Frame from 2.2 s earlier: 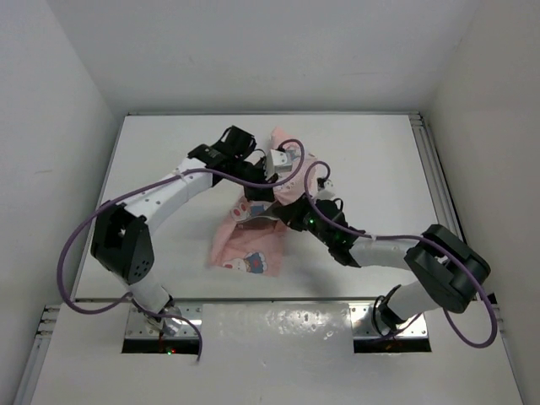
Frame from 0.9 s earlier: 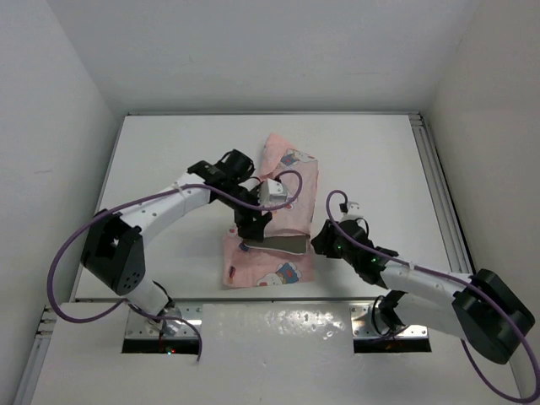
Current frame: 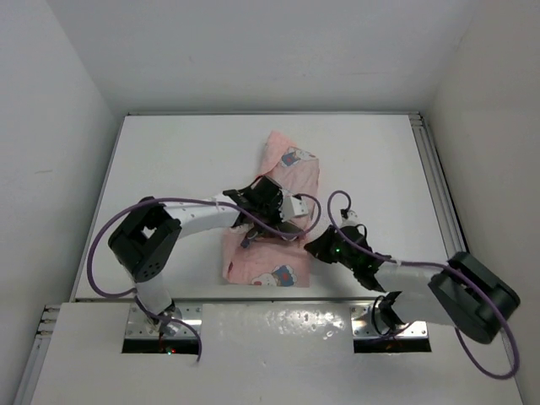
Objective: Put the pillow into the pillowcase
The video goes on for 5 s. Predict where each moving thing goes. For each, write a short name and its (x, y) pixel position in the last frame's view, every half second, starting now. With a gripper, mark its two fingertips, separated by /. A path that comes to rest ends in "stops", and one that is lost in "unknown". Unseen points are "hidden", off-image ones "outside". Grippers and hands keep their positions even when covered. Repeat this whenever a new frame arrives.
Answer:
pink bunny-print pillowcase: (278, 216) (290, 217) (297, 220) (298, 221) (296, 219) (294, 215) (296, 215) (297, 215) (299, 216) stops
grey pillow with white piping: (283, 204) (290, 199) (295, 199) (295, 200) (294, 199) (293, 199) (295, 201) (297, 203) (299, 205) stops
robot's left gripper: (270, 221)/(271, 224) (284, 216)/(285, 219) (294, 220)/(296, 222) (299, 216)/(300, 219) (298, 215)/(299, 218) (293, 217)/(294, 220) (292, 220)/(293, 222) (298, 222)/(303, 243) (321, 211)/(325, 234) (319, 227)/(319, 228) (317, 225)/(319, 249)
robot's right gripper: (306, 245)/(307, 246) (337, 234)/(339, 234) (339, 213)/(343, 214) (296, 244)/(306, 250) (292, 236)/(301, 245) (293, 240)/(294, 240) (322, 242)/(322, 243) (328, 241)/(329, 241) (332, 246)/(333, 247) (341, 240)/(342, 240) (341, 227)/(342, 227)

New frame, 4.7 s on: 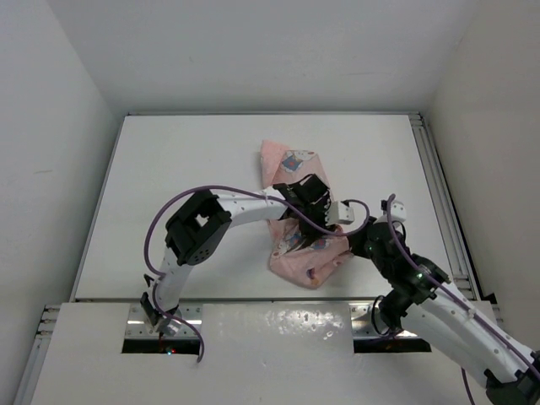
pink bunny-print pillowcase: (303, 216) (304, 219) (303, 218) (304, 215) (303, 212) (303, 211) (305, 212) (305, 213) (302, 216) (275, 191) (272, 182)
grey pillow with white piping: (300, 207) (300, 208) (300, 208) (301, 207) (301, 206) (301, 205) hidden (301, 206) (299, 205) (275, 180) (273, 176)
robot's left gripper: (318, 228)/(318, 237) (308, 197)/(314, 221) (312, 216)/(314, 239) (312, 231)/(313, 234) (313, 230)/(314, 246) (304, 213)/(307, 237) (308, 243)/(305, 257) (269, 164)/(285, 183) (270, 175)/(271, 176) (245, 125)/(265, 143) (221, 217)/(224, 230)
robot's right gripper: (348, 234)/(349, 234) (344, 224)/(361, 230) (337, 241)/(351, 246) (347, 250)/(348, 250) (342, 227)/(342, 227) (336, 219)/(340, 221) (341, 197)/(354, 207) (355, 222)/(377, 238) (360, 243)/(370, 253) (342, 245)/(346, 248) (315, 239)/(332, 241)

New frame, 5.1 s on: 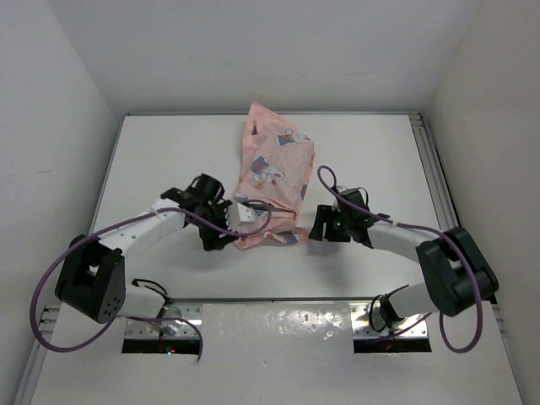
pink bunny-print pillowcase: (272, 181) (272, 181) (273, 178) (279, 157) (267, 183) (261, 203) (268, 200) (268, 198) (264, 192) (263, 199) (263, 202)
grey pillow with white piping: (273, 176) (273, 176) (274, 173) (280, 154) hidden hidden hidden hidden hidden hidden hidden
robot's left gripper: (220, 229)/(223, 248) (236, 230)/(243, 258) (242, 233)/(242, 235) (240, 136)/(241, 138) (210, 74)/(212, 76) (220, 98)/(221, 100) (241, 112)/(242, 113) (238, 93)/(251, 104) (197, 122)/(218, 140) (161, 202)/(182, 216) (173, 188)/(195, 199)
robot's right gripper: (310, 236)/(327, 237) (296, 231)/(308, 231) (302, 236)/(303, 236) (295, 143)/(296, 143) (324, 100)/(325, 100) (321, 137)/(323, 137) (351, 138)/(352, 139) (317, 168)/(338, 174) (290, 221)/(294, 222) (246, 264)/(265, 250) (345, 199)/(357, 205)

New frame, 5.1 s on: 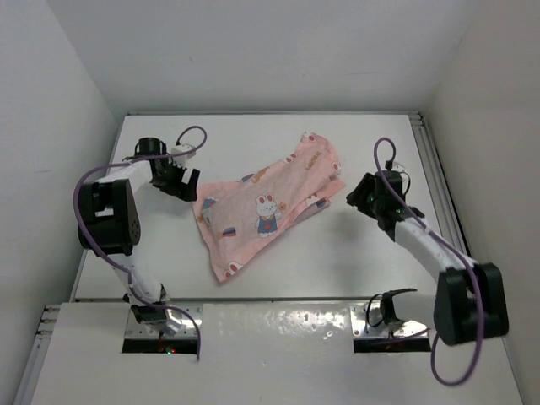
pink bunny-print pillowcase: (263, 202) (263, 202) (263, 202) (263, 202) (263, 202) (263, 202) (262, 201) (257, 194) stops
robot's left gripper: (176, 189)/(197, 199) (191, 197)/(192, 198) (183, 181)/(184, 182) (180, 178)/(193, 185) (180, 197)/(197, 204) (193, 194)/(196, 195) (194, 191)/(195, 191) (186, 161)/(194, 163) (251, 156)/(254, 162) (277, 204)/(279, 218) (288, 207)/(289, 220)
robot's right gripper: (348, 197)/(361, 204) (335, 185)/(346, 194) (350, 199)/(350, 200) (363, 196)/(370, 205) (342, 177)/(348, 185) (337, 180)/(338, 181) (357, 198)/(358, 199) (342, 186)/(350, 191) (333, 206)/(341, 211) (335, 205)/(343, 212) (337, 205)/(346, 213)

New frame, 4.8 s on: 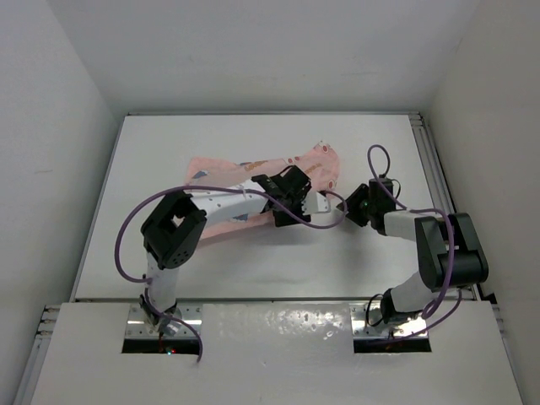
pink bunny-print pillowcase: (255, 192) (255, 192) (255, 192) (255, 192) (255, 192) (265, 202) (270, 207) (274, 211) (280, 218) (286, 224) (288, 225)
robot's left gripper: (286, 206)/(288, 222) (282, 206)/(282, 208) (290, 202)/(290, 211) (281, 213)/(281, 230) (271, 216)/(271, 217) (280, 220)/(281, 222) (277, 228)/(277, 229) (273, 216)/(276, 245) (210, 174)/(230, 188) (208, 171)/(230, 180) (234, 183)/(235, 183)
robot's right gripper: (338, 206)/(347, 214) (334, 203)/(343, 212) (326, 216)/(335, 225) (327, 213)/(336, 222) (328, 214)/(337, 223) (321, 208)/(330, 218) (325, 219)/(328, 225) (339, 226)/(339, 227) (358, 253)/(359, 254) (362, 271)/(363, 272) (363, 267)/(364, 268)

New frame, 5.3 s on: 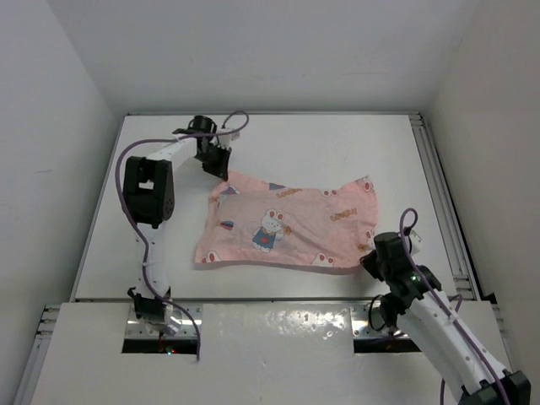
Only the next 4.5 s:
pink bunny-print pillowcase: (288, 224) (277, 202) (276, 197) (279, 204) stops
robot's left gripper: (226, 178)/(227, 178) (197, 119)/(198, 120) (204, 145)/(205, 146) (186, 148)/(209, 155) (185, 213)/(206, 224) (204, 222)/(206, 223) (195, 231)/(196, 231) (185, 222)/(199, 230) (142, 176)/(161, 178) (114, 183)/(137, 180)
robot's right gripper: (362, 258)/(363, 259) (373, 164)/(374, 165) (361, 237)/(362, 238) (352, 253)/(372, 274) (349, 178)/(375, 190) (353, 184)/(357, 186) (362, 174)/(362, 175) (350, 159)/(370, 175) (376, 174)/(405, 186) (394, 206)/(425, 223)

